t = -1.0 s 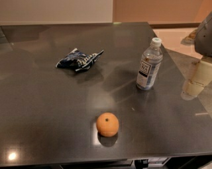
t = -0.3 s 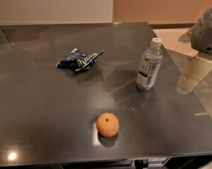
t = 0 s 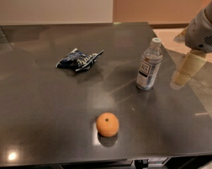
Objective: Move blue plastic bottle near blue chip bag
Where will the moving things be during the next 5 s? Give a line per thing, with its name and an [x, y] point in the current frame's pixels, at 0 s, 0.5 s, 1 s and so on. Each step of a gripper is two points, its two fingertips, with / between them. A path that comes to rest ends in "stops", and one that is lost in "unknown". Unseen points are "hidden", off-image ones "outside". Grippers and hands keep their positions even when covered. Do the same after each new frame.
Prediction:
clear plastic bottle with white cap: [149, 65] [149, 65] [149, 65] [149, 65] [149, 64] [144, 58] [134, 51] [123, 46] [114, 46] [111, 49] [110, 50]
robot gripper: [175, 86]/[175, 39] [167, 82]/[169, 40] [160, 80]/[165, 41] [154, 75]/[160, 44] [150, 66]/[153, 51] [145, 60]/[149, 46] [135, 53]/[139, 40] [123, 48]/[127, 35] [114, 48]/[118, 35] [110, 51]/[114, 38] [109, 52]/[113, 39]

